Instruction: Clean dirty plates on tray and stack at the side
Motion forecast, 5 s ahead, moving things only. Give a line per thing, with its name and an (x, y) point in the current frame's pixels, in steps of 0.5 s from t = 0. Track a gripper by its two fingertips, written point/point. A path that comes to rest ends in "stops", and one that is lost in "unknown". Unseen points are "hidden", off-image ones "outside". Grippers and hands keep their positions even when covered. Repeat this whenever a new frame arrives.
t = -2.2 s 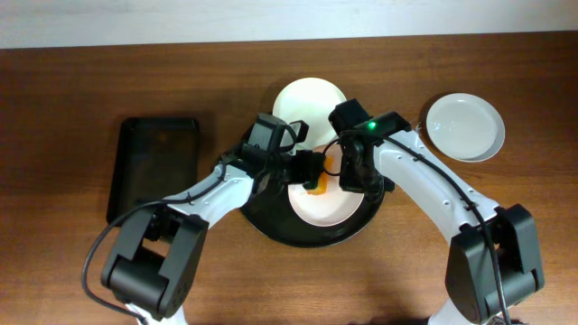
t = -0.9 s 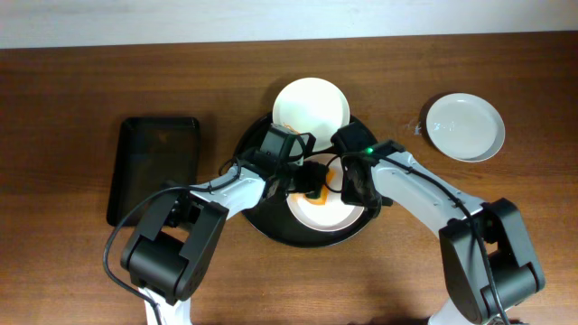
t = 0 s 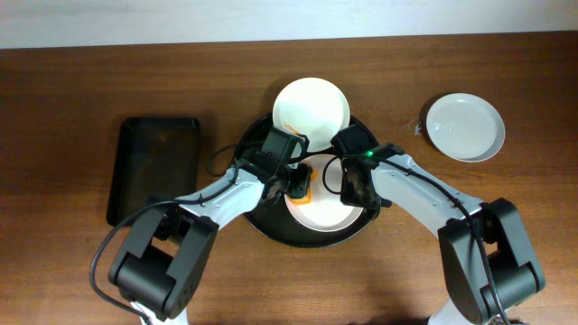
orange and green sponge: (303, 186) (302, 166) (312, 184) (313, 186) (309, 180) (294, 167) (273, 152) (255, 158) (254, 164) stops
robot's left gripper: (305, 179)/(305, 179) (301, 154)/(301, 154) (321, 181)/(321, 181) (313, 179)/(313, 179) (308, 170)/(308, 170) (294, 156)/(294, 156) (267, 122)/(267, 122) (252, 152)/(252, 152) (253, 156)/(253, 156) stops
robot's right gripper: (365, 199)/(365, 199) (364, 200)/(365, 200) (365, 200)/(365, 200) (365, 200)/(365, 200) (365, 201)/(365, 201) (364, 202)/(364, 202) (368, 192)/(368, 192) (371, 167)/(382, 165) (363, 191)/(378, 191) (355, 195)/(368, 195) (365, 190)/(365, 190)

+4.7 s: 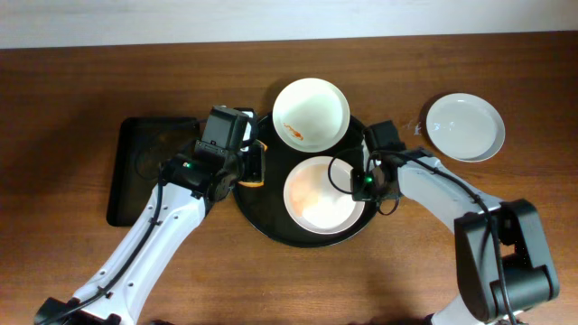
pink plate: (323, 195) (335, 181) (346, 169) (355, 151) (359, 136) (374, 130) (413, 116) (452, 101) (460, 105) (461, 114) (462, 122)
robot's right gripper: (360, 192)/(361, 192) (375, 171)/(375, 171) (377, 145)/(377, 145) (388, 128)/(388, 128) (383, 125)/(383, 125) (382, 126)/(382, 126) (391, 129)/(392, 129) (492, 110)/(492, 110) (501, 133)/(502, 133) (490, 127)/(515, 143) (382, 84)/(408, 77)

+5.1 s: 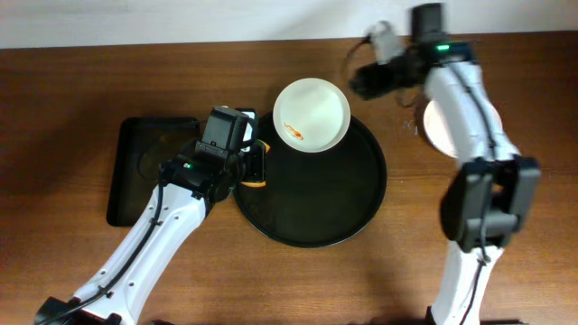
cream plate: (311, 115) (311, 115) (315, 117) (336, 129) (357, 142) (345, 150) (336, 157) stops
orange and green sponge: (256, 164) (256, 164) (257, 165) (259, 167) (261, 170) (268, 179) (274, 186) (275, 185) (272, 191) (271, 197) (270, 200)
robot's left gripper: (256, 156)/(256, 156) (255, 157)/(255, 157) (255, 157)/(255, 157) (255, 159)/(255, 159) (260, 161)/(260, 161) (276, 177)/(276, 177) (269, 178)/(287, 179) (260, 188)/(280, 189) (271, 196)/(281, 197) (269, 186)/(270, 186) (264, 182)/(280, 185)
robot's right gripper: (350, 85)/(376, 71) (334, 99)/(349, 90) (340, 106)/(341, 106) (374, 100)/(374, 100) (397, 133)/(397, 133) (374, 138)/(374, 138) (375, 155)/(375, 155) (372, 149)/(373, 149) stops

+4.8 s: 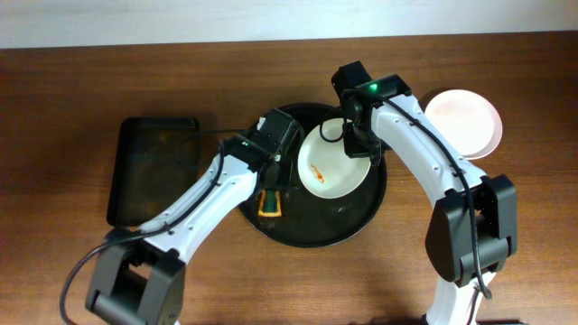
cream plate: (334, 158) (334, 158) (334, 158) (334, 158) (336, 152) (332, 168) (327, 175) (322, 178) (319, 180) (323, 173) (327, 169)
orange and green sponge: (270, 200) (270, 200) (270, 190) (271, 179) (281, 172) (287, 166) (291, 167) (296, 169) (299, 171) (299, 170) (309, 170)
robot's left gripper: (267, 176)/(272, 177) (257, 182)/(289, 186) (273, 171)/(274, 171) (259, 178)/(281, 180) (279, 178)/(279, 178) (287, 170)/(287, 170) (292, 170)/(292, 170) (300, 175)/(300, 175) (300, 176)/(300, 176) (300, 175)/(300, 175) (304, 174)/(304, 174)
robot's right gripper: (371, 151)/(371, 151) (371, 151)/(371, 151) (371, 151)/(371, 151) (371, 150)/(371, 150) (375, 148)/(375, 148) (369, 178)/(369, 178) (354, 167)/(370, 165) (349, 160)/(359, 158) (347, 167)/(354, 165) (356, 165)/(356, 165) (362, 167)/(363, 167)

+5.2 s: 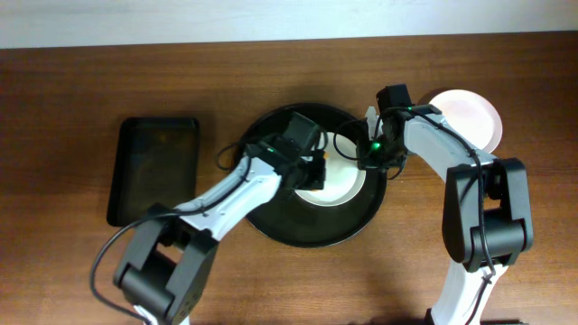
cream plate: (327, 169) (327, 169) (327, 169) (327, 169) (327, 169) (327, 169) (327, 168) (327, 167) (334, 156) (343, 151) (351, 154)
orange and green sponge: (315, 171) (314, 174) (311, 166) (310, 161) (305, 153) (314, 162) (311, 156) (294, 134) (267, 127) (241, 130) (237, 141)
robot's left gripper: (316, 177)/(316, 177) (310, 179)/(310, 179) (305, 164)/(305, 164) (302, 154)/(302, 154) (298, 135)/(298, 135) (319, 163)/(319, 163) (306, 156)/(306, 156) (302, 144)/(302, 144) (260, 92)/(260, 92) (228, 133)/(229, 133) (235, 148)/(235, 148)
robot's right gripper: (363, 167)/(363, 167) (363, 167)/(363, 167) (363, 167)/(363, 167) (363, 167)/(363, 167) (363, 167)/(363, 167) (363, 167)/(364, 167) (364, 167)/(364, 167) (363, 167)/(363, 167) (365, 163)/(365, 163) (379, 134)/(379, 134) (368, 116)/(368, 115)

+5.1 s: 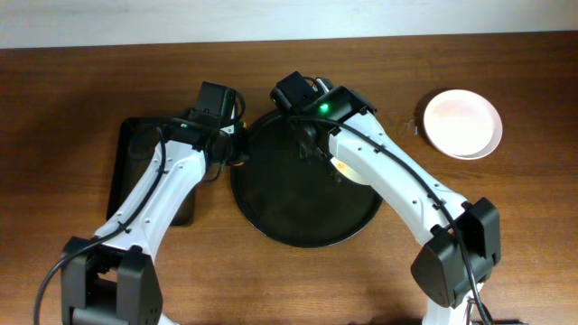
cream plate: (353, 151) (353, 151) (346, 148) (344, 144) (345, 142) (347, 135) (349, 128) (346, 122) (339, 117) (336, 116) (333, 118)
orange and green sponge: (239, 144) (281, 150) (308, 159) (308, 153) (307, 157) (307, 170) (307, 183) (306, 173) (305, 149) (301, 133) (300, 133)
robot's left gripper: (237, 150)/(237, 150) (282, 156)/(282, 156) (312, 161)/(312, 161) (313, 147)/(313, 147) (316, 157)/(316, 157) (318, 175)/(318, 175) (315, 194)/(315, 194) (287, 184)/(287, 184) (308, 152)/(308, 152) (317, 136)/(317, 136) (317, 135)/(317, 135)
robot's right gripper: (370, 114)/(370, 114) (369, 115)/(369, 115) (361, 114)/(361, 114) (362, 110)/(362, 110) (362, 110)/(362, 110) (360, 106)/(360, 106) (371, 95)/(371, 95) (388, 90)/(388, 90) (372, 99)/(372, 99) (373, 98)/(373, 98) (363, 101)/(364, 101)

